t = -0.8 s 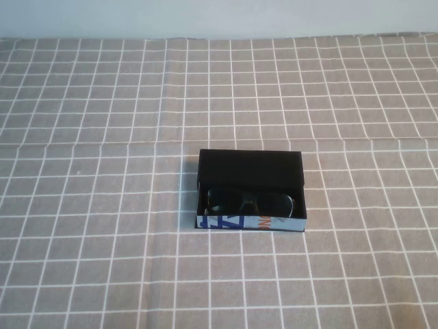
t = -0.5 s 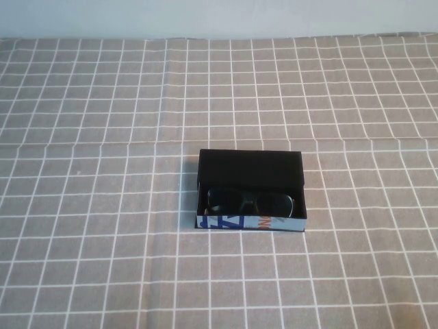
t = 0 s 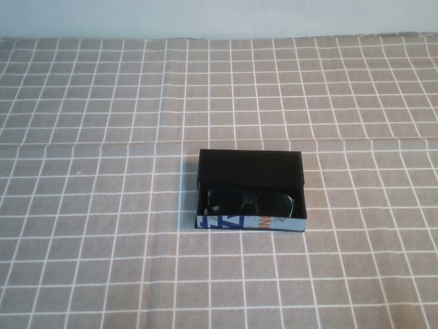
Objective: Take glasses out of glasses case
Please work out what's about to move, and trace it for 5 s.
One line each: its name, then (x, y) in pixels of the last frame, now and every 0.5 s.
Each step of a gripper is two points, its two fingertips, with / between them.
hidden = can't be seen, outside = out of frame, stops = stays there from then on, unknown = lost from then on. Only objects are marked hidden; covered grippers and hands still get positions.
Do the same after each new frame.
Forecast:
black-framed glasses: (250, 204) (250, 204) (250, 204) (250, 204) (250, 204) (252, 209) (253, 211) (253, 211) (261, 184) (301, 176) (354, 212)
robot's right gripper: outside outside outside outside (382, 179)/(382, 179) (270, 207)/(271, 189) (253, 211)/(255, 191) (252, 216)/(253, 197) (249, 194)/(250, 190) (287, 155)/(291, 153) (362, 200)/(366, 200)

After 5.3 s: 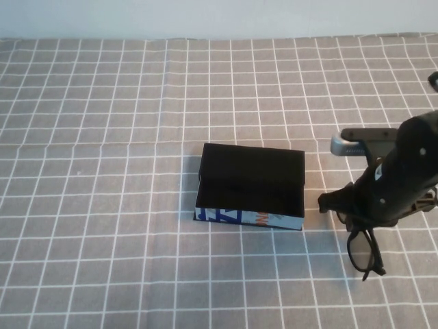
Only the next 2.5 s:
black-framed glasses: (357, 237) (350, 230) stops
robot's right gripper: (354, 223)/(358, 223) (338, 198)/(359, 198) (398, 153)/(406, 152) outside outside outside

